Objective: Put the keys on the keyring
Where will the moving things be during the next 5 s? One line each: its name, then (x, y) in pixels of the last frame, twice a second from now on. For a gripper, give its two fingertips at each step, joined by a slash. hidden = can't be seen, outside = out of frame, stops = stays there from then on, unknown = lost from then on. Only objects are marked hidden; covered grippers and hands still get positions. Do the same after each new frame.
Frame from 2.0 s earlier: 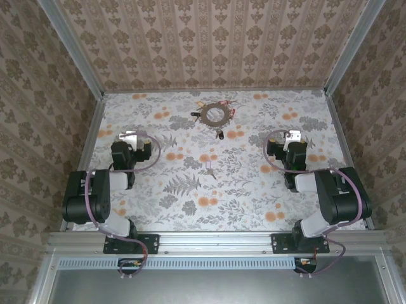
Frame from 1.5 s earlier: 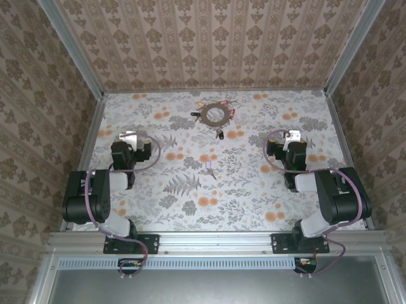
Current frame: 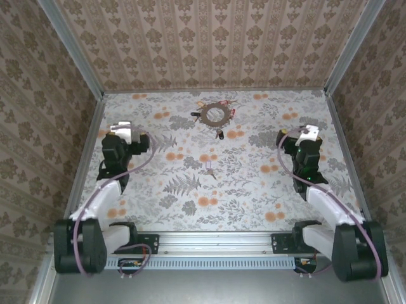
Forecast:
robot's left gripper: (119, 132)/(143, 133) (119, 148)/(140, 142) (134, 160)/(154, 154) (144, 161)/(164, 157) (144, 160)/(164, 157) (141, 161)/(162, 158) (141, 162)/(162, 159) (142, 162)/(163, 160) (138, 158)/(160, 156) stops
robot's right gripper: (285, 131)/(309, 136) (271, 135)/(290, 142) (223, 133)/(232, 133) (209, 121)/(214, 122) (206, 122)/(211, 124) (206, 123)/(210, 125) (207, 122)/(211, 124) (221, 133)/(225, 134) (222, 123)/(228, 125) (214, 123)/(220, 124) (215, 125)/(220, 126)

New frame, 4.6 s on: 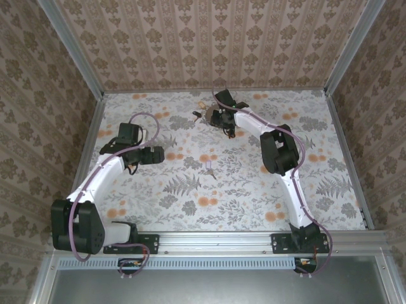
robot's right gripper: (215, 123)/(220, 124) (214, 126)/(220, 127) (215, 127)/(220, 129) (219, 131)/(222, 133) (219, 132)/(223, 135) (220, 134)/(223, 136) (219, 133)/(221, 136) (220, 133)/(223, 136) (221, 136)/(224, 140) stops

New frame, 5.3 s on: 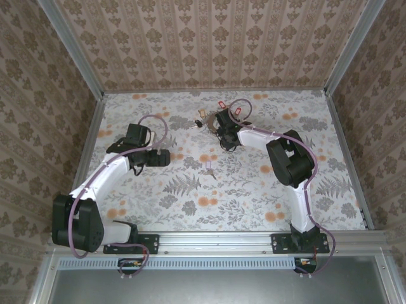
large metal keyring with tagged keys: (221, 122) (221, 122) (222, 123) (219, 132) (213, 140) (211, 152) (203, 171) (195, 179) (193, 178) (192, 182) (195, 185)
robot's left gripper: (144, 159)/(166, 159) (144, 159)/(166, 159) (145, 159)/(167, 160) (163, 153)/(181, 161) (178, 140)/(190, 154) (175, 139)/(183, 155) (183, 157)/(185, 167) (186, 164)/(187, 169) (183, 164)/(185, 174) (187, 165)/(188, 168) (189, 159)/(191, 173)
robot's right gripper: (221, 135)/(224, 140) (222, 137)/(222, 138) (224, 134)/(224, 134) (222, 139)/(222, 139) (220, 140)/(220, 140) (215, 133)/(215, 132) (202, 159)/(202, 159) (194, 166)/(194, 166) (193, 166)/(193, 166) (192, 170)/(192, 170) (193, 170)/(193, 170)

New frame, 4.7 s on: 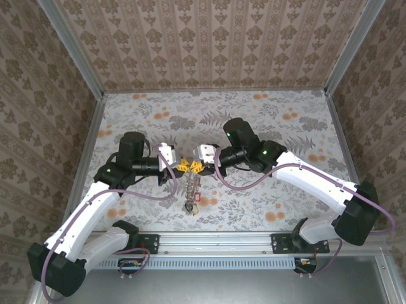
large metal keyring with tagged keys: (192, 184) (198, 185) (202, 185) (198, 179) (194, 173) (192, 171) (193, 176) (193, 177) (192, 177) (189, 175) (189, 174)
robot's left gripper: (190, 167)/(190, 169) (191, 164)/(192, 173) (191, 171)/(191, 171) (191, 164)/(191, 164) (193, 163)/(193, 163) (192, 159)/(192, 160) (188, 156)/(188, 156) (178, 150)/(182, 156) (182, 163)/(184, 172) (185, 167)/(185, 169) (184, 165)/(185, 168)

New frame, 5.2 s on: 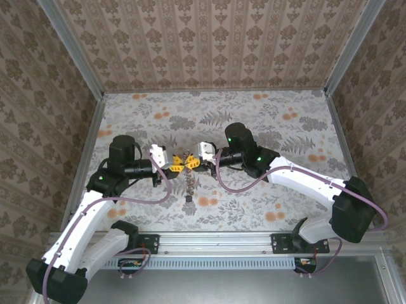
robot's right gripper: (185, 166)/(185, 165) (185, 165)/(185, 165) (186, 167)/(186, 165) (189, 168)/(189, 165) stops

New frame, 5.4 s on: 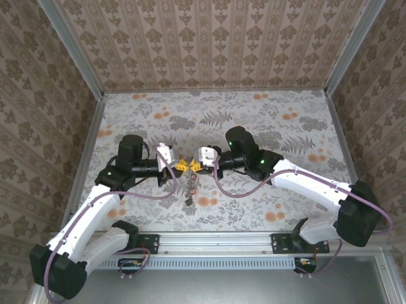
large metal keyring with tagged keys: (192, 178) (192, 177) (184, 180) (181, 178) (178, 176) (177, 176) (178, 177) (181, 180) (187, 182) stops
key with purple tag: (210, 169) hidden (210, 169) (210, 169) (210, 169) (210, 170) (209, 172) (207, 171) (196, 168) (188, 165) (187, 161)
robot's left gripper: (188, 167)/(188, 168) (186, 167)/(186, 168) (177, 171)/(177, 171) (172, 174)/(172, 174) (172, 167)/(172, 167) (173, 167)/(173, 167) (173, 167)/(173, 167) (176, 170)/(177, 170) (184, 171)/(185, 172) stops
robot's right gripper: (190, 168)/(190, 168) (196, 175)/(196, 165) (215, 179)/(215, 169) (212, 162)/(217, 160) (207, 170)/(212, 170) (204, 171)/(209, 171) (207, 173)/(209, 173) (211, 169)/(211, 169) (192, 177)/(192, 176) (188, 172)/(188, 172) (189, 169)/(189, 169)

